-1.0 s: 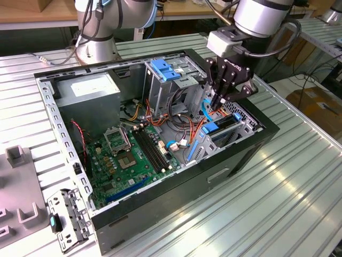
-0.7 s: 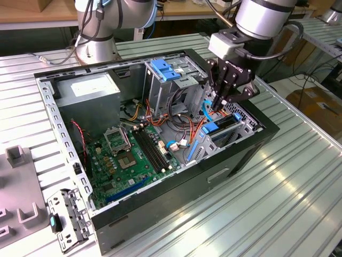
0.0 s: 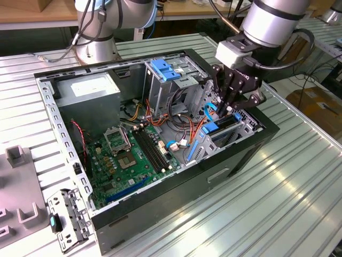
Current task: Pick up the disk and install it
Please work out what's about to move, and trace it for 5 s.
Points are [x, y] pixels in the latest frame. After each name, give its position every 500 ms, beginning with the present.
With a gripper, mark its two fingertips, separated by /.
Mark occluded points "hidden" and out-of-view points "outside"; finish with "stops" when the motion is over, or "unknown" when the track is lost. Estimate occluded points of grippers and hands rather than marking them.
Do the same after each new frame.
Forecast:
gripper: [222, 111]/[223, 113] [223, 112]/[225, 113] [223, 112]/[225, 114] [224, 113]/[226, 115] [225, 114]/[226, 116] [223, 115]/[225, 117] [220, 114]/[226, 120] [222, 111]/[228, 117] [223, 109]/[229, 115] [225, 111]/[226, 112] [226, 112]/[226, 112]

